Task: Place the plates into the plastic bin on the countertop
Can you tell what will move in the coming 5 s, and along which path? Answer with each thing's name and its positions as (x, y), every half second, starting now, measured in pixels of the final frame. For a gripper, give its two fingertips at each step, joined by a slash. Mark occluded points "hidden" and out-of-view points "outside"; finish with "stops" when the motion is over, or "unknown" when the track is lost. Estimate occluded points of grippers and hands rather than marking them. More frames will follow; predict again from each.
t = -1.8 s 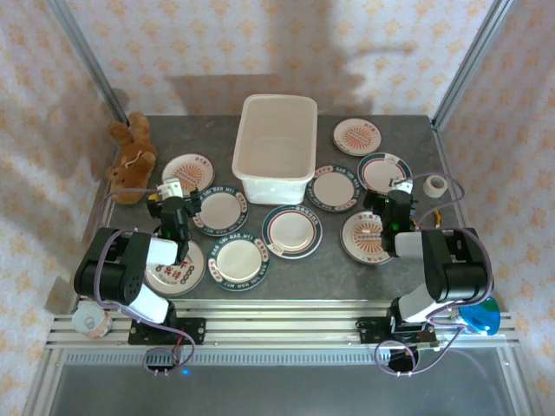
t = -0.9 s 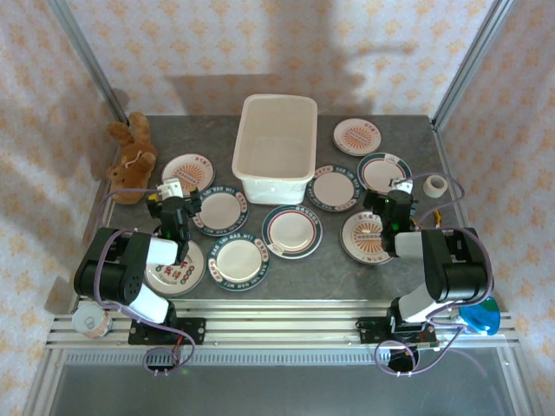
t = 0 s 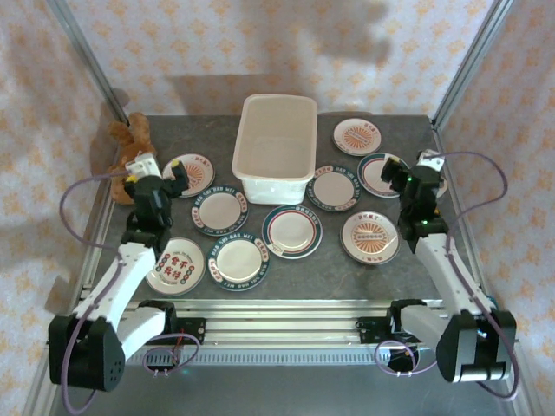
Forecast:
orange sunburst plate: (188, 175) (188, 175) (188, 175) (188, 175) (188, 175) (188, 175) (189, 175) (190, 171) (190, 161) (183, 141) (198, 117)
robot's left gripper: (139, 175)/(173, 164) (158, 203)/(173, 182) (170, 200)/(177, 181) (171, 192)/(178, 174) (173, 196)/(180, 179) (177, 198)/(183, 183) (178, 197)/(181, 189) (178, 188)/(178, 186) (178, 174)/(178, 173) (168, 159)/(168, 159) (175, 133)/(175, 132)
robot's right gripper: (396, 162)/(426, 173) (379, 157)/(400, 164) (369, 169)/(390, 175) (371, 174)/(389, 179) (367, 171)/(383, 176) (365, 169)/(381, 174) (365, 171)/(381, 176) (367, 174)/(383, 178) (365, 174)/(381, 179) (358, 159)/(372, 165) (322, 110)/(333, 117)

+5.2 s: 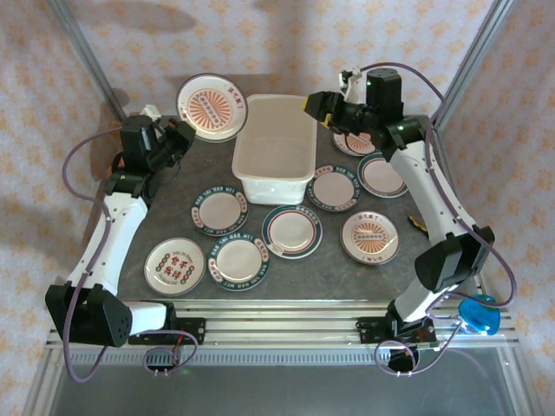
orange sunburst plate: (212, 107) (231, 104) (250, 101) (266, 101) (275, 108) (282, 115) (280, 122) (272, 126) (262, 128) (260, 130) (261, 136)
robot's left gripper: (191, 127)/(191, 127) (219, 120)/(219, 120) (233, 118)/(233, 117) (239, 120)/(239, 120) (229, 119)/(241, 108) (202, 137)/(217, 128) (210, 162)/(225, 154) (218, 167)/(232, 160) (222, 169)/(236, 163) (210, 159)/(225, 152) (199, 161)/(215, 153)
robot's right gripper: (303, 106)/(313, 114) (286, 107)/(294, 115) (284, 112)/(289, 118) (287, 117)/(287, 117) (297, 125)/(297, 125) (292, 129)/(292, 129) (281, 137)/(281, 137) (276, 134)/(276, 134) (266, 140)/(266, 140) (268, 143)/(268, 143) (266, 149)/(266, 149)

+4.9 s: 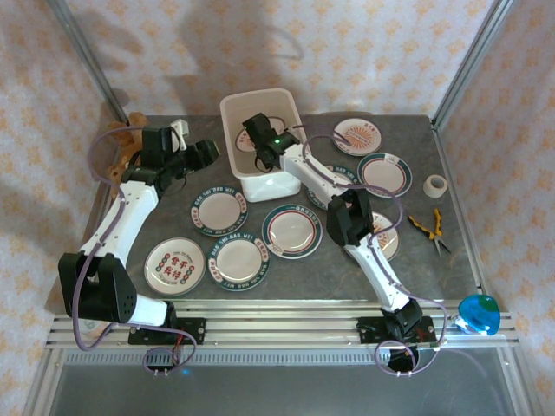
orange sunburst plate: (261, 134) (262, 142) (261, 145) stops
green-rimmed lettered plate: (219, 211) (219, 211) (219, 211) (219, 211) (219, 211) (219, 211) (219, 211) (220, 210) (221, 209) (211, 199) (200, 190)
robot's left gripper: (199, 157)/(215, 150) (197, 163)/(213, 155) (188, 179)/(204, 170) (177, 205)/(194, 193) (182, 224)/(199, 212) (188, 226)/(204, 215) (191, 221)/(206, 213) (192, 221)/(202, 216) (195, 217)/(200, 215) (194, 209)/(196, 208) (182, 196)/(182, 196)
robot's right gripper: (266, 147)/(266, 147) (266, 155)/(266, 155) (261, 146)/(267, 162) (257, 123)/(272, 150) (262, 120)/(284, 141) (276, 129)/(298, 138) (284, 136)/(305, 144) stops

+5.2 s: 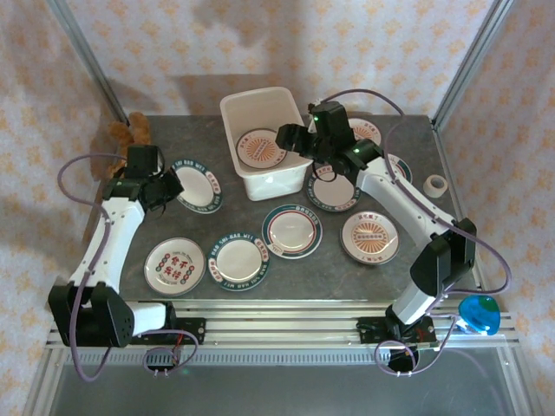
green-rimmed lettered plate: (196, 186) (210, 151) (225, 122) (238, 119) (241, 120) (243, 119) (253, 115) (271, 110) (265, 117) (265, 127) (264, 135)
robot's left gripper: (173, 189)/(174, 188) (164, 149)/(164, 149) (201, 130)/(201, 130) (211, 126)/(211, 126) (214, 127)/(214, 126) (212, 128)/(214, 126) (206, 129)/(219, 119) (192, 133)/(208, 125) (183, 139)/(199, 132) (177, 143)/(194, 136) (177, 146)/(194, 140)
robot's right gripper: (281, 137)/(301, 142) (260, 129)/(280, 131) (254, 130)/(267, 133) (263, 135)/(276, 140) (264, 132)/(268, 135) (269, 128)/(270, 128) (277, 133)/(277, 133) (289, 122)/(289, 122) (280, 131)/(280, 131) (275, 139)/(275, 139) (273, 145)/(273, 146)

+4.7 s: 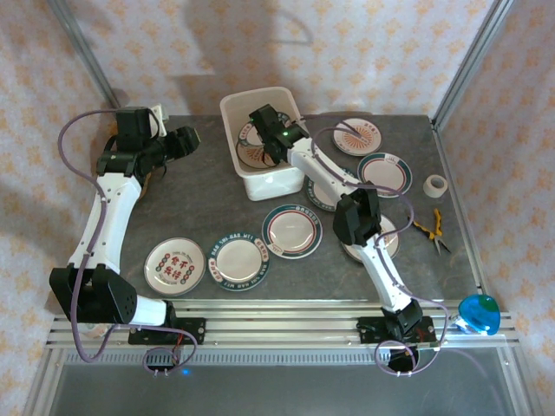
green-rimmed lettered plate: (265, 130) (264, 139) (263, 143) stops
robot's left gripper: (177, 144)/(194, 138) (178, 150)/(195, 143) (178, 155)/(196, 148) (177, 163)/(195, 157) (177, 172)/(194, 165) (179, 185)/(197, 178) (179, 180)/(196, 173) (178, 180)/(195, 173) (178, 194)/(196, 186) (189, 226)/(205, 220) (209, 235)/(225, 232)
robot's right gripper: (274, 142)/(274, 142) (272, 149)/(272, 149) (271, 155)/(271, 155) (268, 152)/(271, 159) (260, 135)/(272, 160) (263, 134)/(275, 159) (265, 140)/(277, 166) (262, 137)/(273, 162) (260, 131)/(276, 156) (260, 119)/(286, 138) (282, 140)/(304, 147)

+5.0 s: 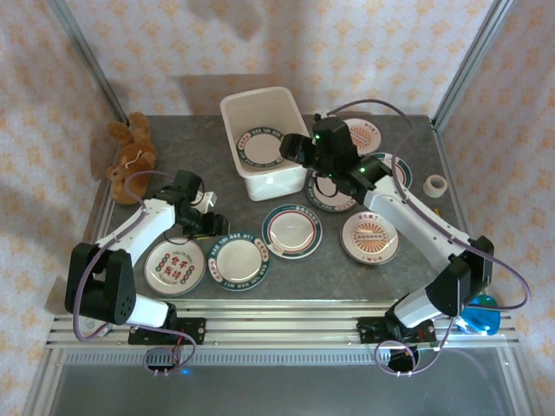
green-rimmed lettered plate: (238, 261) (238, 261) (239, 261) (239, 262) (243, 258) (245, 254) (242, 248) (226, 235) (209, 220) (195, 193) (189, 146)
robot's left gripper: (209, 235)/(225, 233) (216, 236)/(233, 237) (221, 238)/(236, 240) (224, 240)/(237, 242) (225, 241)/(231, 242) (225, 238)/(228, 239) (219, 231)/(220, 231) (207, 220)/(207, 220) (186, 209)/(186, 209) (170, 189)/(170, 189) (162, 146)/(162, 146)
robot's right gripper: (286, 143)/(307, 149) (290, 149)/(312, 154) (289, 152)/(312, 157) (289, 158)/(312, 163) (289, 158)/(313, 163) (290, 158)/(315, 163) (290, 157)/(314, 162) (286, 158)/(310, 163) (276, 153)/(299, 158) (268, 146)/(289, 151) (266, 126)/(286, 130)

